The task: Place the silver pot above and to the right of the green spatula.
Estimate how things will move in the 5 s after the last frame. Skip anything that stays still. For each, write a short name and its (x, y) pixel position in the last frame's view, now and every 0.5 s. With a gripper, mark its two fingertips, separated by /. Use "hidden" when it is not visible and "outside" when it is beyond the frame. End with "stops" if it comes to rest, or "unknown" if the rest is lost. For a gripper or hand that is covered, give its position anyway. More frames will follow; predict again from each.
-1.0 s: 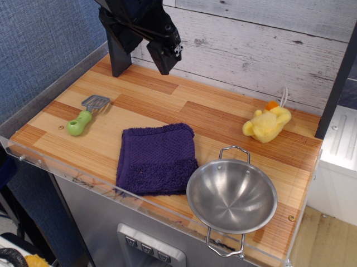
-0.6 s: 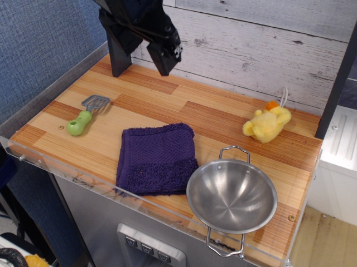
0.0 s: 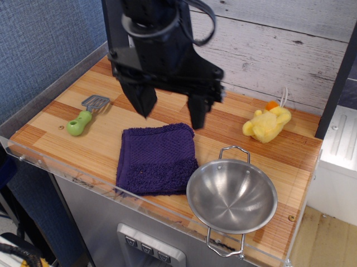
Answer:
silver pot: (231, 197) (231, 197) (231, 197) (231, 197) (231, 197) (237, 191) (237, 191) (232, 166) (201, 99) (161, 61) (152, 69)
black robot gripper: (145, 117)/(197, 129) (139, 163)/(197, 165) (147, 178)/(200, 175) (164, 192)/(214, 192) (172, 204)/(221, 206) (186, 199)/(206, 200) (192, 194)/(202, 194) (187, 162)/(196, 161) (155, 96)/(164, 96) (121, 64)/(130, 63) (117, 71)/(124, 70)

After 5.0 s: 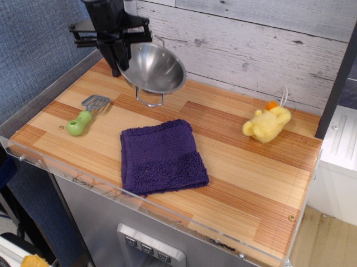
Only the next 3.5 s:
silver pot: (152, 69) (141, 78) (139, 89) (137, 90) stops
black robot gripper: (117, 71)/(124, 70) (108, 80)/(114, 79) (107, 90)/(114, 89) (104, 94)/(114, 93) (101, 99)/(115, 97) (92, 96)/(127, 94) (91, 73)/(128, 72) (96, 41)/(134, 40)

